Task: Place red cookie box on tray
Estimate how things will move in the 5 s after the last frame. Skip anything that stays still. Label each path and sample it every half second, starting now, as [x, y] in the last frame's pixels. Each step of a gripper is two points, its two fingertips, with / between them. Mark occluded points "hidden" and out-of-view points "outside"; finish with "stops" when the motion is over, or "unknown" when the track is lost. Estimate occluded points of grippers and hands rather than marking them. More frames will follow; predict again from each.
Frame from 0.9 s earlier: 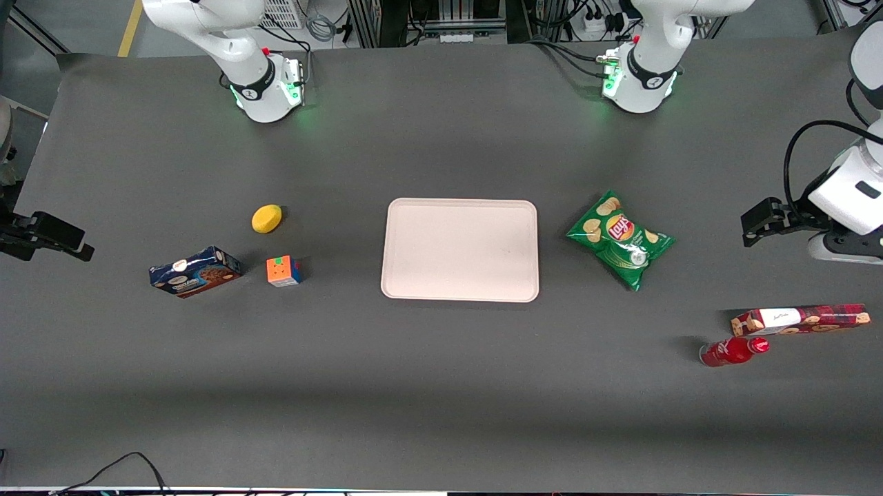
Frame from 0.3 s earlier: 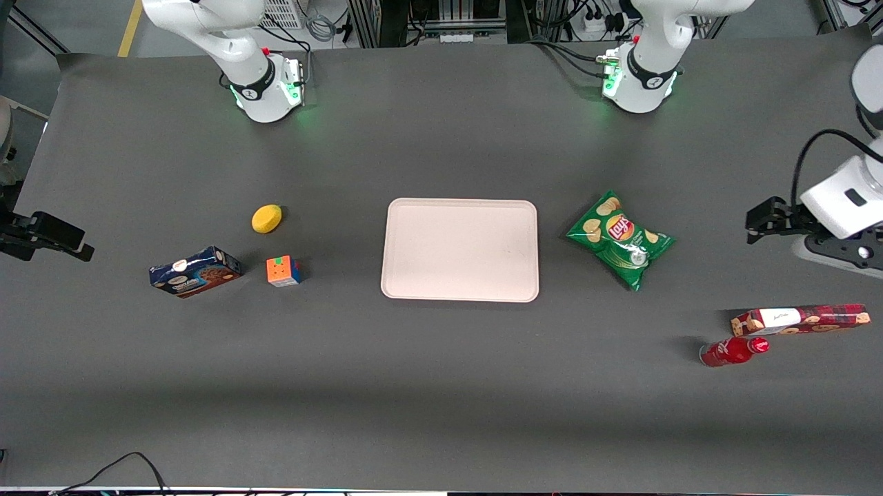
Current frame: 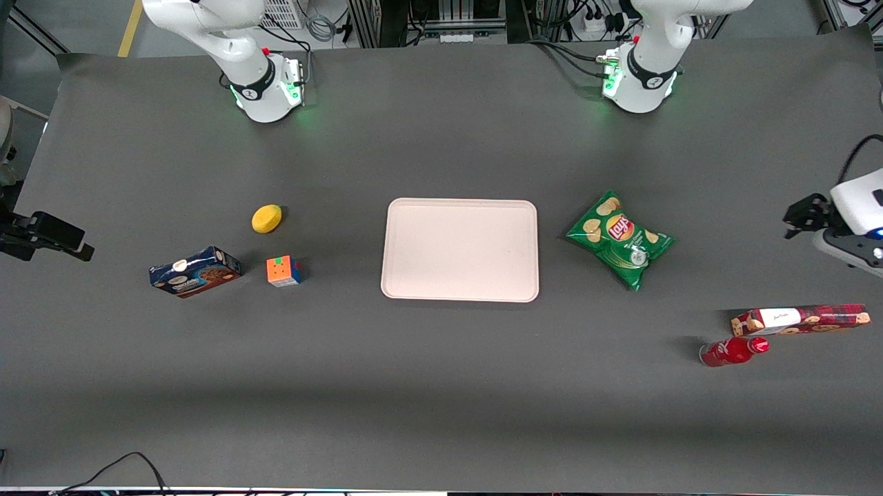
red cookie box: [800, 320] [800, 320] [800, 320] [800, 320] [800, 320] [800, 320] [804, 305] [811, 280] [768, 260] [684, 245] [591, 242]
gripper: [790, 236]/[848, 262] [824, 262]/[867, 301] [834, 279]/[857, 320] [809, 291]/[824, 330] [802, 294]/[817, 332] [793, 301]/[805, 330] [795, 315]/[798, 321] [810, 288]/[812, 291] [803, 239]/[807, 241] [700, 231]/[705, 233] [564, 238]/[568, 238]

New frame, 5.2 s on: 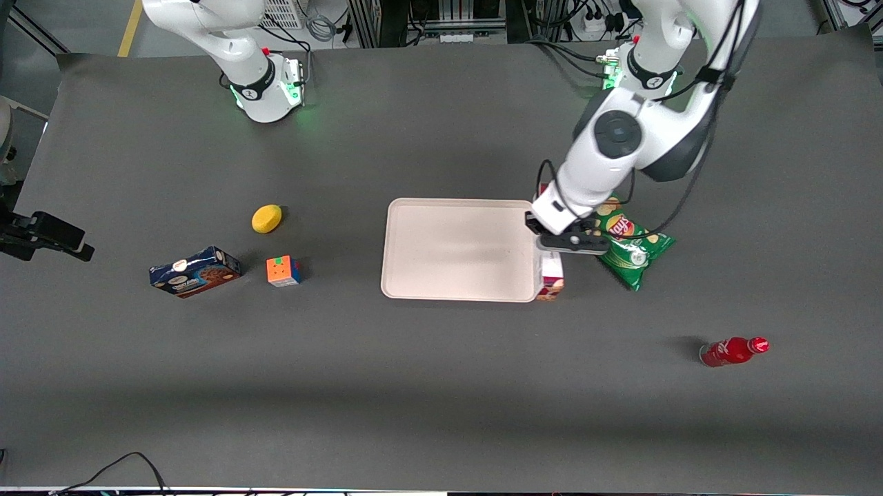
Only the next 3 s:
red cookie box: [548, 244] [523, 244] stops
gripper: [543, 238]/[546, 238] [519, 239]/[522, 239] [517, 239]/[520, 239] [505, 240]/[530, 240] [537, 264]/[579, 264] [658, 269]/[708, 269] [755, 212]/[816, 212]

